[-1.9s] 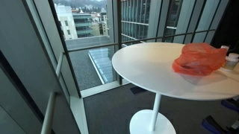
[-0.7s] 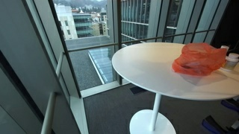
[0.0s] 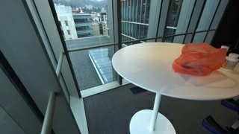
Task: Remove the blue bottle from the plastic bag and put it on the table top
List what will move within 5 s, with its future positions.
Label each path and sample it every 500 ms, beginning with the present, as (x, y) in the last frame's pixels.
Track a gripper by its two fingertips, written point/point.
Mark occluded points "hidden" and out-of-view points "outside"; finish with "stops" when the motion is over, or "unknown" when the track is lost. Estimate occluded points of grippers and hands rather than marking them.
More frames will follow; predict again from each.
gripper: outside outside (234, 20)/(225, 21) (226, 24)/(216, 26) (218, 33)/(208, 35) (212, 41)/(202, 44) (207, 45)/(197, 47) (206, 47)/(195, 49) (204, 48)/(193, 49) (203, 48)/(191, 48) (203, 48)/(190, 48)

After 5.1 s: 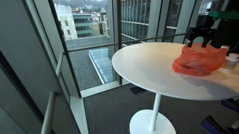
gripper: (203, 48)/(190, 48) (201, 51)/(188, 52) (201, 54)/(188, 55) (200, 56)/(188, 57) (197, 57)/(184, 58) (194, 59)/(182, 59) (196, 59)/(183, 59) (197, 59)/(184, 58) (198, 60)/(184, 57) (199, 59)/(186, 57) (201, 59)/(187, 57)

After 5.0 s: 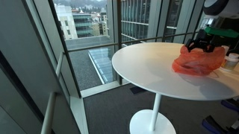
gripper: (201, 59)/(187, 57) (202, 60)/(188, 58) (204, 62)/(189, 60) (205, 63)/(190, 61) (205, 64)/(191, 62) (204, 65)/(191, 63) (204, 66)/(191, 63) (205, 66)/(191, 64) (205, 67)/(191, 64) stops

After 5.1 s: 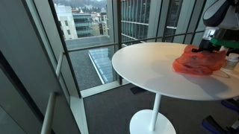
blue bottle with white cap: hidden hidden hidden hidden hidden hidden (206, 56) (208, 50) (212, 44) (218, 40) (219, 39)
gripper: (204, 68)/(191, 66) (204, 68)/(191, 66) (203, 69)/(191, 67) (201, 69)/(192, 68) (201, 69)/(192, 67) (205, 64)/(196, 63) (206, 57)/(198, 56) (206, 51)/(198, 50) (210, 45)/(202, 45) (218, 41)/(209, 40) (218, 41)/(209, 41)

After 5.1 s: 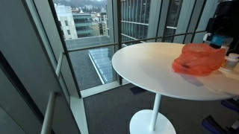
blue bottle with white cap: (219, 39) (209, 44) (199, 48) (193, 60) (188, 72) (186, 79) (183, 80) stops
gripper: (217, 42)/(209, 41) (206, 45)/(199, 46) (196, 49)/(190, 51) (189, 60)/(184, 63) (185, 72)/(181, 75) (184, 76)/(179, 80) (184, 69)/(177, 73) (182, 56)/(174, 58) (185, 44)/(175, 45) (202, 35)/(189, 36) (220, 22)/(205, 23)

